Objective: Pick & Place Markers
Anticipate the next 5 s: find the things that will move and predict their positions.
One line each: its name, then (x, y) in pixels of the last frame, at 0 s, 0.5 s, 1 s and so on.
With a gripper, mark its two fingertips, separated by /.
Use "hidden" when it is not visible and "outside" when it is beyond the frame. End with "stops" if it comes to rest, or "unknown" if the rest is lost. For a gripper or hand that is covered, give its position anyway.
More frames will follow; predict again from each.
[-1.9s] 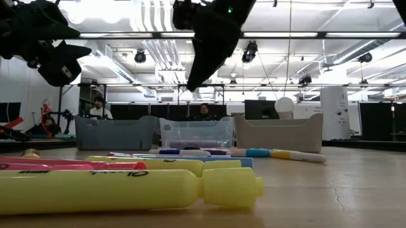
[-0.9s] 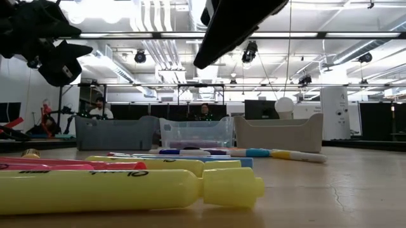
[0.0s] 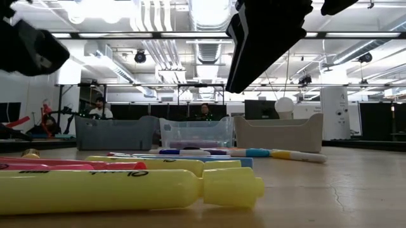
pink highlighter: (6, 177) (6, 177) (5, 177) (44, 118) (141, 52) (178, 79) (190, 103) (195, 127) (193, 142) stops
orange highlighter: (30, 156) (30, 156) (30, 156) (38, 156) (29, 156) (22, 156) stops
pink highlighter: (67, 170) (67, 170) (67, 170) (85, 167) (80, 167) stops
yellow highlighter: (164, 169) (164, 169) (164, 169) (181, 165) (184, 164) (171, 167) (176, 166) stops
blue highlighter: (192, 165) (192, 165) (192, 165) (198, 162) (206, 159) (214, 155) stops
yellow highlighter: (114, 191) (114, 191) (114, 191) (119, 184) (126, 181) stops
red Expo marker: (170, 161) (170, 161) (170, 161) (183, 158) (198, 155) (207, 153) stops
robot's left gripper: (30, 62)/outside outside outside (10, 123)/outside (121, 59)/(118, 57) (164, 79)/(165, 79) (176, 103)/(178, 103) (180, 121)/(182, 121) (176, 101)/(178, 100) (150, 67)/(145, 61) (73, 97)/(53, 91)
robot's right gripper: (236, 91)/(232, 90) (243, 95)/(240, 94) (242, 95)/(238, 94) (243, 94)/(240, 92) (250, 93)/(249, 90) (252, 92)/(251, 90) (254, 95)/(252, 93) (261, 105)/(260, 102) stops

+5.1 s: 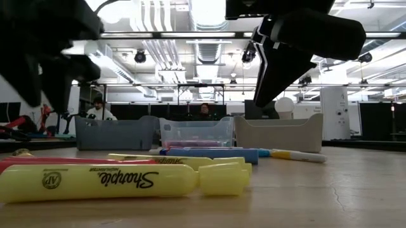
orange highlighter: (22, 156) (22, 156) (32, 156) (42, 156) (84, 134) (127, 112) (163, 95) (178, 103) (193, 111) (194, 126) (195, 137)
pink highlighter: (77, 168) (77, 168) (82, 167) (86, 167) stops
robot's left gripper: (63, 107)/(42, 101) (40, 126)/(5, 122) (52, 143)/(21, 145) (57, 149)/(30, 152) (69, 159)/(52, 163) (95, 137)/(90, 138) (164, 88)/(164, 88) (178, 90)/(179, 89) (186, 108)/(188, 107) (179, 97)/(182, 94) (159, 55)/(150, 43)
robot's right gripper: (259, 105)/(258, 103) (258, 105)/(257, 103) (257, 105)/(256, 103) (257, 105)/(256, 103) (256, 105)/(255, 103) (256, 104)/(255, 102) (254, 103)/(253, 101) (250, 101)/(249, 99) stops

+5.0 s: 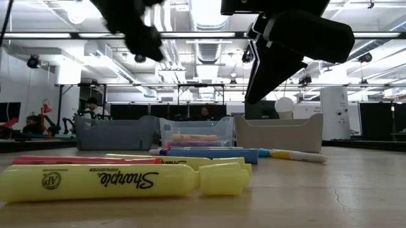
pink highlighter: (86, 167) (86, 167) (87, 164) (92, 153) (97, 141) (138, 91) (174, 68) (185, 95) (187, 113) (189, 130) (190, 137)
yellow highlighter: (178, 165) (178, 165) (181, 165) (193, 162) (204, 158) (210, 156) stops
robot's left gripper: (159, 55)/(150, 43) (88, 61)/(61, 47) (78, 129)/(46, 128) (76, 171)/(45, 178) (71, 144)/(62, 144) (125, 65)/(122, 64) (161, 69)/(162, 69) (177, 100)/(179, 100) (183, 114)/(185, 115) (181, 114)/(184, 115) (176, 78)/(178, 75)
robot's right gripper: (251, 102)/(250, 100) (251, 102)/(250, 100) (251, 102)/(250, 100) (250, 102)/(249, 100) (250, 102)/(249, 100) (250, 102)/(249, 100) (248, 101)/(247, 99) (247, 101)/(247, 99) (247, 101)/(247, 99) (247, 101)/(247, 99) (231, 96)/(231, 95)

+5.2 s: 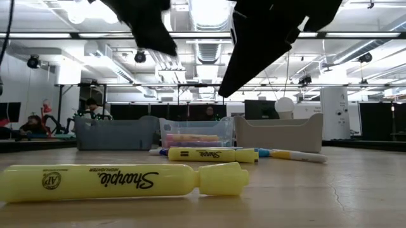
yellow highlighter: (213, 155) (213, 155) (213, 155) (213, 155) (213, 156) (202, 142) (190, 96) (196, 108) (202, 128) (206, 136) (203, 138)
robot's left gripper: (173, 50)/(173, 44) (140, 2)/outside outside outside outside outside outside outside outside outside outside
robot's right gripper: (223, 96)/(223, 94) (219, 113)/(219, 109) (218, 134)/(219, 129) (222, 153)/(223, 147) (228, 164)/(228, 159) (218, 148)/(218, 146) (202, 101)/(203, 98) (204, 110)/(205, 108) (206, 118)/(209, 113) (198, 99)/(202, 93) (214, 91)/(214, 91)

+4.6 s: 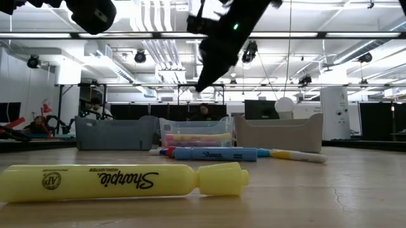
blue highlighter: (214, 155) (214, 155) (214, 155) (214, 154) (210, 141) (203, 120) (196, 100) (194, 55) (199, 72) (196, 114) (194, 128)
robot's right gripper: (198, 92)/(201, 89) (220, 99)/(220, 97) (231, 129)/(231, 126) (237, 150)/(237, 146) (243, 161)/(243, 156) (244, 164)/(244, 160) (237, 156)/(236, 153) (217, 52)/(217, 50) (211, 74)/(212, 73) (210, 117)/(211, 116) (202, 125)/(204, 123)

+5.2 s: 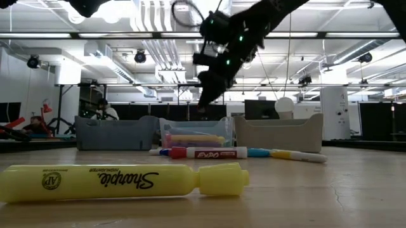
yellow highlighter: (123, 182) (123, 182) (123, 182) (123, 182) (124, 181) (125, 179) (139, 160) (173, 116) (191, 110) (196, 115) (197, 128)
robot's left gripper: outside outside (138, 10)/outside outside outside outside stops
robot's right gripper: (198, 109)/(202, 107) (190, 81)/(191, 84) (185, 12)/(180, 28) (167, 92)/(163, 100) (132, 165)/(130, 164) (142, 187)/(141, 184) (147, 171)/(147, 168) (176, 124)/(176, 119) (191, 111)/(191, 107) (197, 119)/(198, 117) (195, 112)/(198, 104)

